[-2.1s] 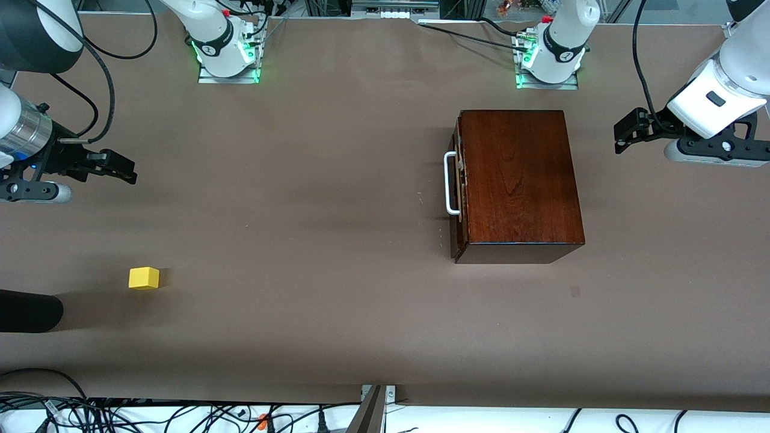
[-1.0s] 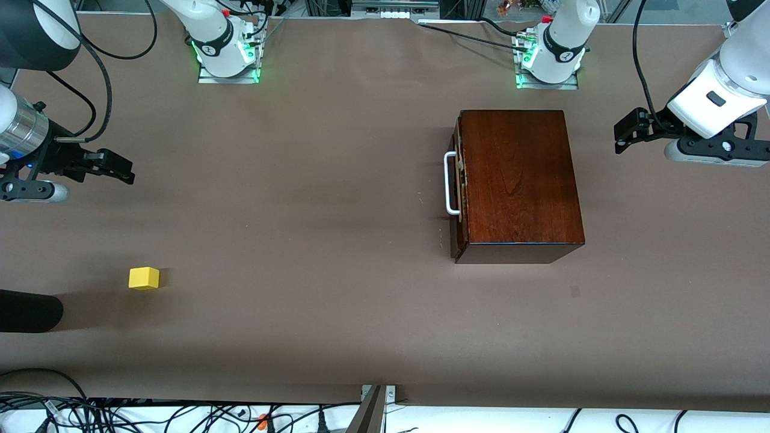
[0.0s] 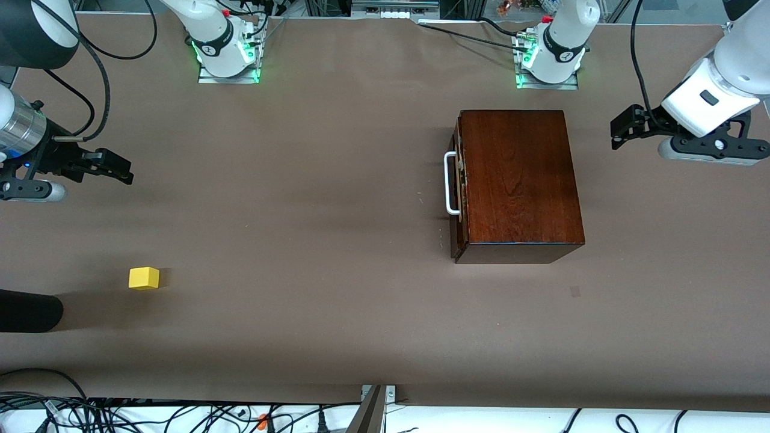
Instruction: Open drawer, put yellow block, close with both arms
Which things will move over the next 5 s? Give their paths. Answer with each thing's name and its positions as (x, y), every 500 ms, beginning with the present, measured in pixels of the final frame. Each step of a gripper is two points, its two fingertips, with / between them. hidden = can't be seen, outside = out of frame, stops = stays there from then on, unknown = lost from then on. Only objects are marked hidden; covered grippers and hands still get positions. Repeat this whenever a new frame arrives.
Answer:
wooden drawer with white handle: (509, 185) (509, 185) (509, 185) (509, 185) (509, 185) (509, 185) (509, 185) (508, 185) (501, 185) (494, 185) (483, 185)
robot's left gripper: (614, 144)/(664, 149) (570, 126)/(619, 137) (482, 149)/(523, 160) (420, 158)/(458, 163) (412, 168)/(446, 169) (416, 175)/(449, 175) (416, 175)/(448, 174) (414, 175)/(447, 174) (407, 174)/(439, 174) (400, 174)/(432, 173) (387, 173)/(420, 173)

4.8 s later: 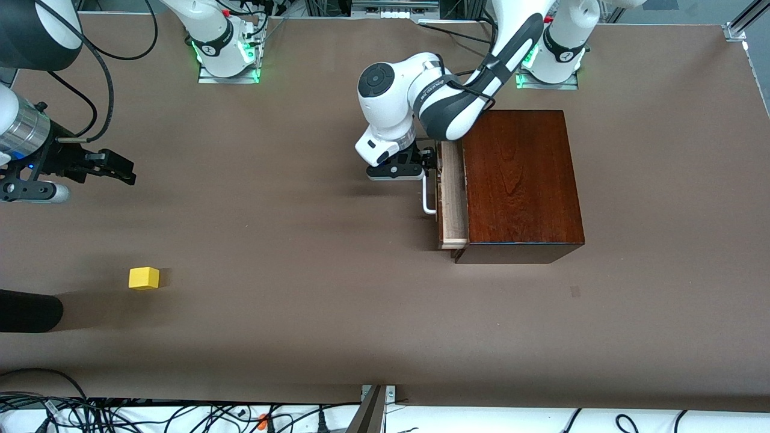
yellow block: (144, 278) (144, 278) (144, 278) (144, 278) (144, 278) (144, 278) (144, 278) (144, 278) (144, 278) (144, 278) (128, 273)
wooden drawer with white handle: (487, 185) (477, 185) (473, 185) (472, 185) (472, 185) (469, 185) (464, 185) stops
robot's left gripper: (392, 173)/(425, 173) (383, 173)/(415, 173) (371, 168)/(404, 168) (371, 167)/(404, 167) (380, 172)/(413, 172) (377, 170)/(409, 170) (370, 169)/(402, 169) (374, 165)/(408, 166) (437, 164)/(479, 168) (523, 157)/(570, 167) (602, 137)/(651, 143)
robot's right gripper: (86, 179)/(131, 180) (100, 182)/(145, 182) (102, 183)/(147, 183) (101, 183)/(146, 183) (67, 190)/(113, 194) (19, 205)/(72, 207) (36, 248)/(84, 247) (84, 278)/(124, 277) (119, 278)/(153, 278) (133, 276)/(165, 275) (131, 280)/(151, 278)

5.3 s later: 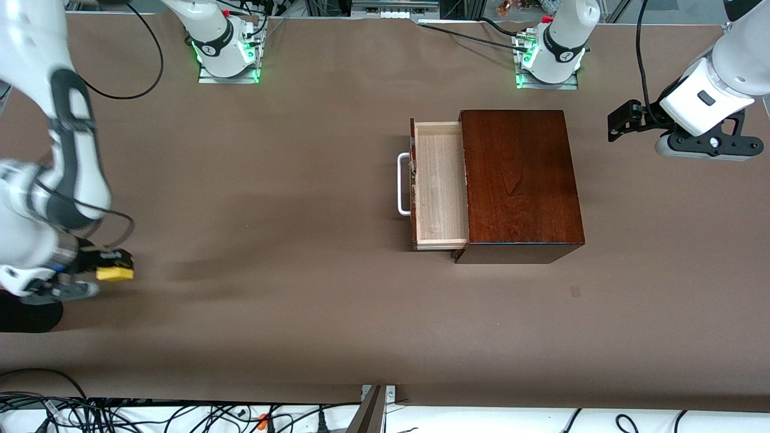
yellow block: (115, 269) (130, 202) (241, 154) (363, 136) (418, 139) (430, 154) (430, 163) (431, 165) (431, 165) (431, 165) hidden
robot's left gripper: (611, 137)/(660, 141) (610, 136)/(659, 140) (613, 137)/(662, 140) (614, 137)/(663, 140) (614, 137)/(663, 140) (612, 136)/(661, 140) (611, 141)/(660, 144) (608, 145)/(656, 149) (575, 188)/(621, 194) (491, 176)/(531, 193) (441, 161)/(470, 191)
robot's right gripper: (110, 269)/(132, 266) (96, 181)/(121, 183) (238, 141)/(258, 154) (370, 123)/(379, 142) (429, 126)/(431, 146) (432, 146)/(433, 165) (430, 152)/(431, 176) (409, 135)/(411, 171) (301, 122)/(326, 158) (173, 136)/(210, 159) (80, 147)/(123, 156)

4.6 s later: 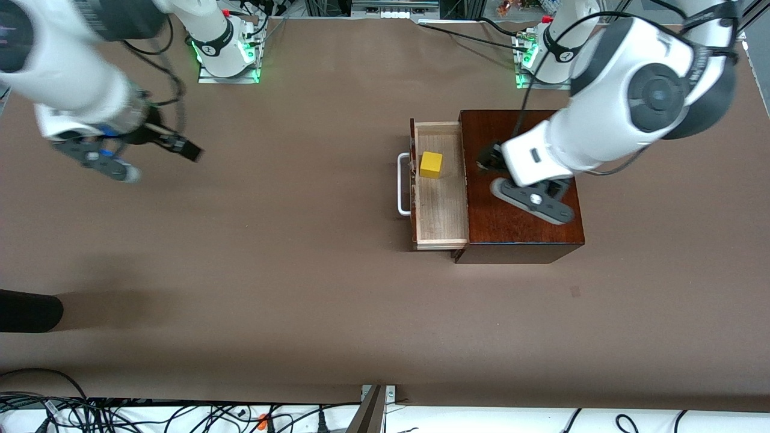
yellow block: (431, 165) hidden hidden hidden (431, 165) (434, 165) (451, 166) hidden hidden hidden hidden
wooden drawer with white handle: (462, 185) (462, 185) (462, 185) (462, 185) (462, 185) (466, 185) (484, 185) (501, 185) (510, 185) stops
robot's left gripper: (480, 170)/(519, 189) (428, 160)/(454, 191) (397, 170)/(401, 206) (388, 157)/(383, 191) (397, 157)/(390, 190) (403, 160)/(397, 193) (424, 159)/(419, 193) (435, 163)/(431, 197) (444, 167)/(441, 201) (447, 167)/(444, 202) (448, 157)/(448, 194)
robot's right gripper: (154, 136)/(193, 156) (73, 150)/(116, 156) (68, 154)/(113, 158) stops

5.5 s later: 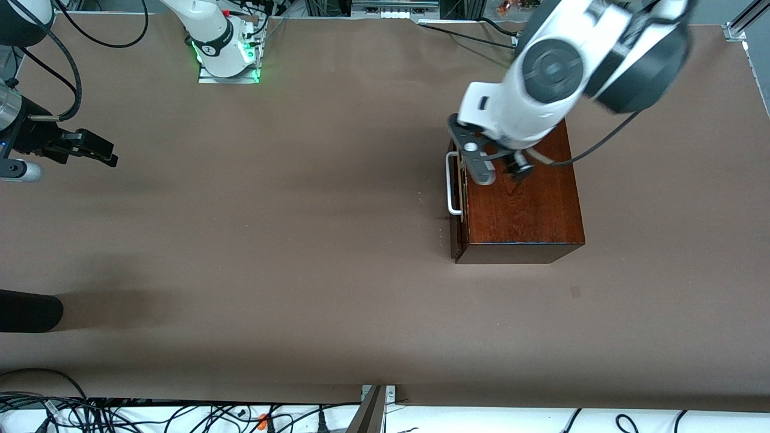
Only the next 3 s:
robot's left gripper: (487, 132)/(508, 170) (567, 153)/(609, 179) (613, 157)/(664, 161) (622, 148)/(672, 150) (620, 147)/(671, 149) (618, 147)/(668, 149) (614, 146)/(665, 149)

